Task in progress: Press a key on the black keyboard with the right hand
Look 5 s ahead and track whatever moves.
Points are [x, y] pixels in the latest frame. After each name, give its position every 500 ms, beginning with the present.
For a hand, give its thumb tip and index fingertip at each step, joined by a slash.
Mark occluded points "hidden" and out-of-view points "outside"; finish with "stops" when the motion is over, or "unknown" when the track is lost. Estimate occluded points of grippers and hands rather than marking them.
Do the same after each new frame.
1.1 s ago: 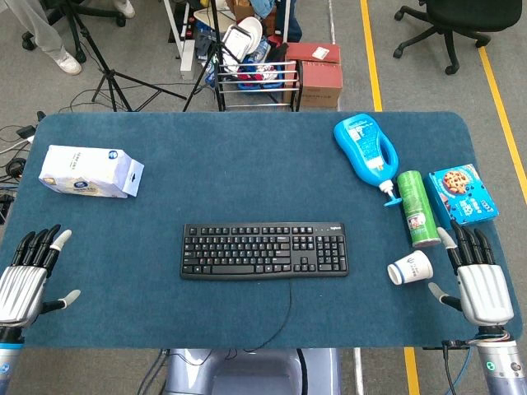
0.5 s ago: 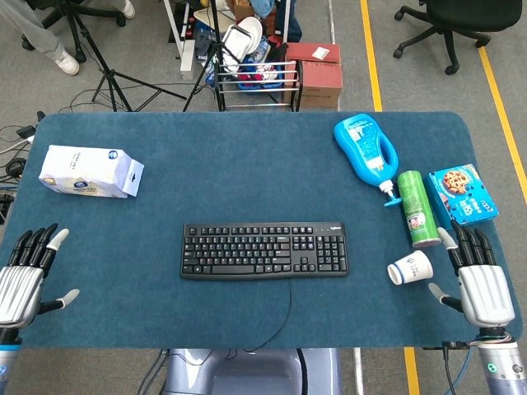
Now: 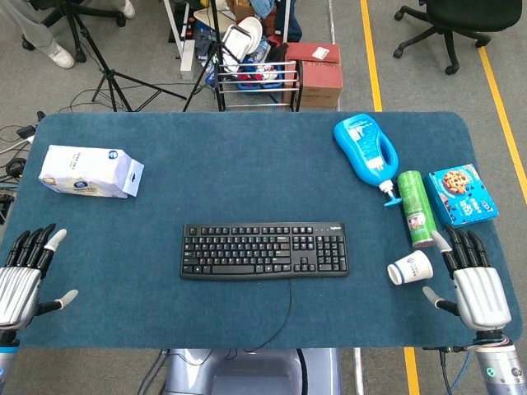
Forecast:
left robot hand: [77, 291]/[65, 231] [78, 295]/[68, 234] [77, 294]/[66, 234] [79, 295]/[69, 235] [79, 295]/[70, 235] [81, 295]/[72, 235] [82, 295]/[74, 235] stops
right robot hand: [425, 289]/[434, 233] [400, 276]/[394, 232] [354, 309]/[333, 277] [335, 313]/[313, 282] [324, 307]/[303, 277] [326, 298]/[307, 269] [324, 295]/[305, 267] [324, 294]/[306, 267] [324, 296]/[306, 267] [332, 288]/[315, 256] [368, 274]/[356, 230]

